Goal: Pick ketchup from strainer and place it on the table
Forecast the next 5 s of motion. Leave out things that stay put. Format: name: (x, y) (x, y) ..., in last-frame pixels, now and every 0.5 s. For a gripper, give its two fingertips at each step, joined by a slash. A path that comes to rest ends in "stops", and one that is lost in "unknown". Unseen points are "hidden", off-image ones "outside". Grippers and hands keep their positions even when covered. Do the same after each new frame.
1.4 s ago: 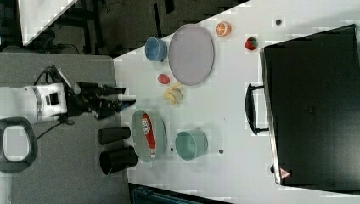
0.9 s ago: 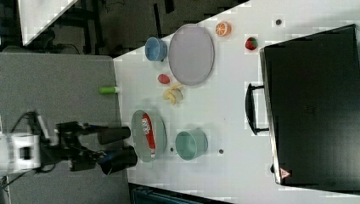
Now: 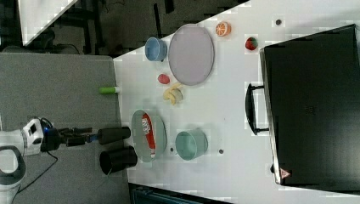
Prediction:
red ketchup bottle: (148, 134) (148, 134) (148, 134) (148, 134) (148, 134) (144, 134) (132, 135) (119, 136) (121, 125) (132, 108) (165, 101)
black two-finger gripper: (92, 130)/(101, 136) (105, 138)/(114, 140) (121, 141)/(129, 140) (141, 136)/(147, 136) (145, 136)/(151, 135) (143, 136)/(149, 135) (131, 137)/(137, 136) (118, 138)/(126, 137) (119, 127)/(128, 127) (130, 111)/(140, 110) (163, 104)/(173, 104)

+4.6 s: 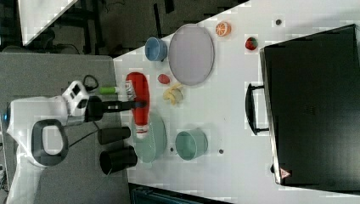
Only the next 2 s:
red ketchup bottle: (138, 102) (169, 102) (187, 106) (204, 111) (216, 114)
black two-finger gripper: (137, 105)/(146, 104) (167, 106)/(176, 105) (181, 111)/(190, 110) (195, 116)/(203, 115) (205, 120)/(212, 119)

